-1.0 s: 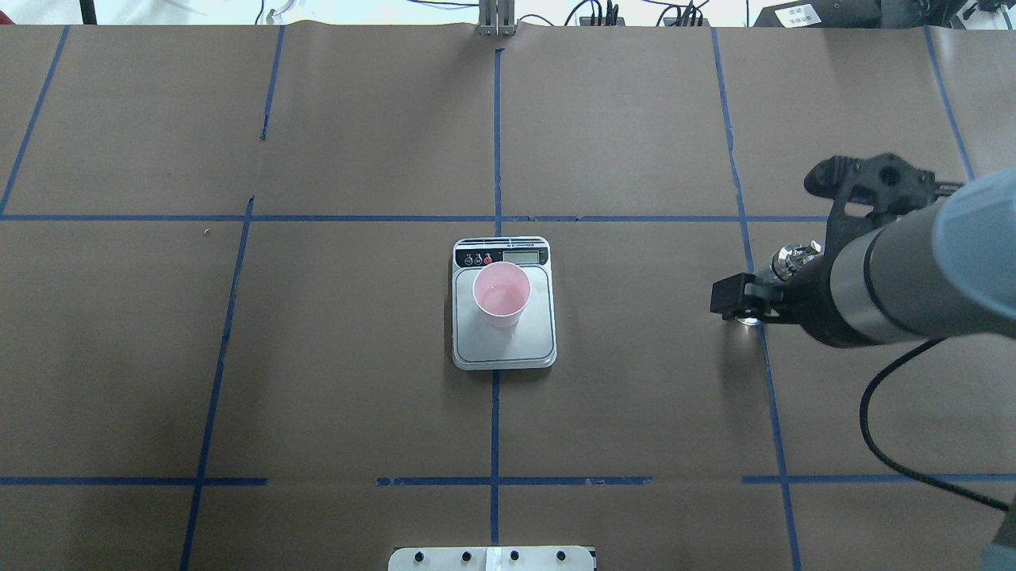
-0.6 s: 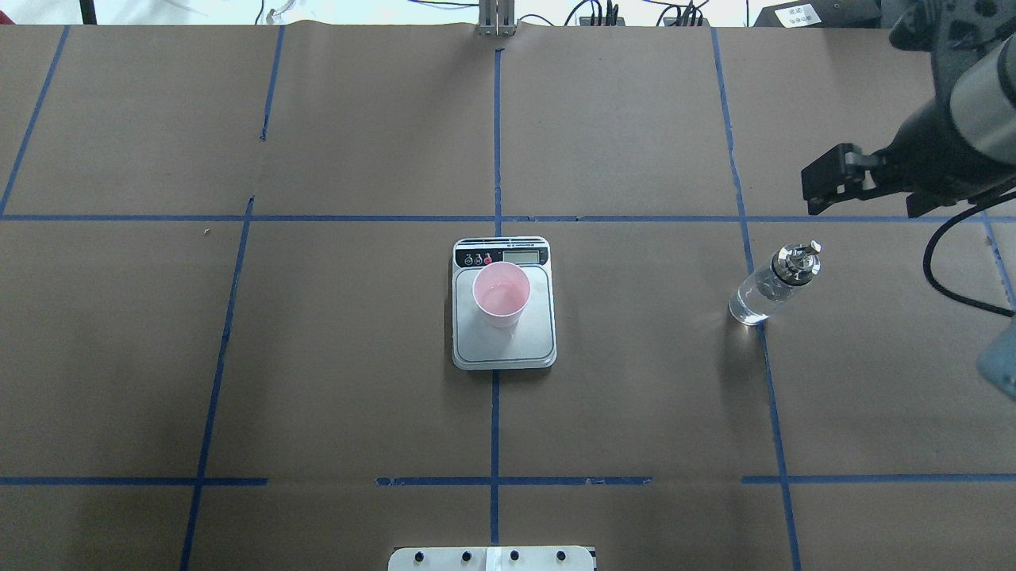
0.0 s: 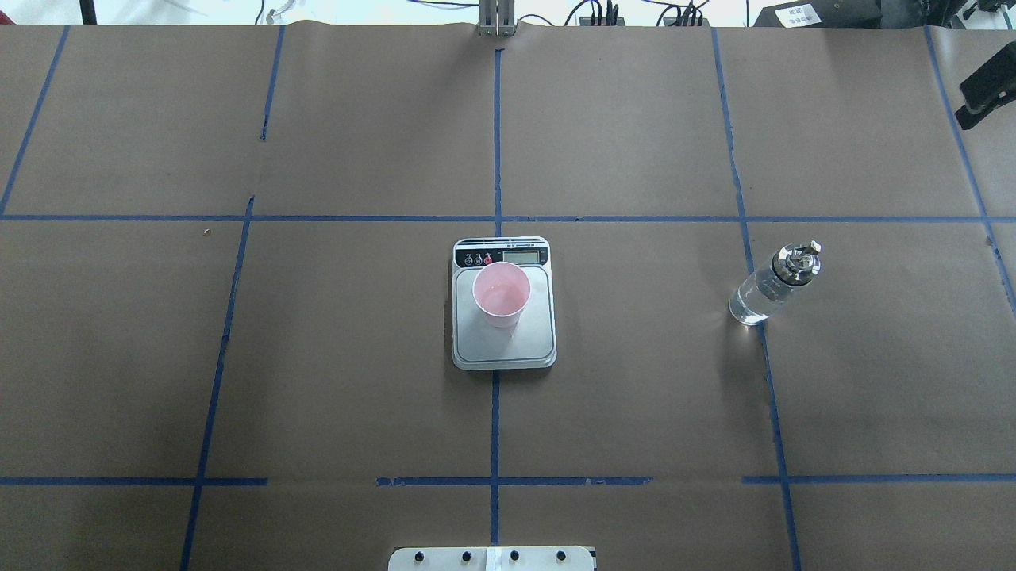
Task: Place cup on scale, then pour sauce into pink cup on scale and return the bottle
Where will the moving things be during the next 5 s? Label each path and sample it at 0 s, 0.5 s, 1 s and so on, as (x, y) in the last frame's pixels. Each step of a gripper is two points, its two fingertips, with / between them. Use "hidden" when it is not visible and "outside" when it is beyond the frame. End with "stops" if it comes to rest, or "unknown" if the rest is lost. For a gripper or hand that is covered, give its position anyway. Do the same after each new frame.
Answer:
robot's right gripper: (963, 125)/outside outside outside outside outside outside stops

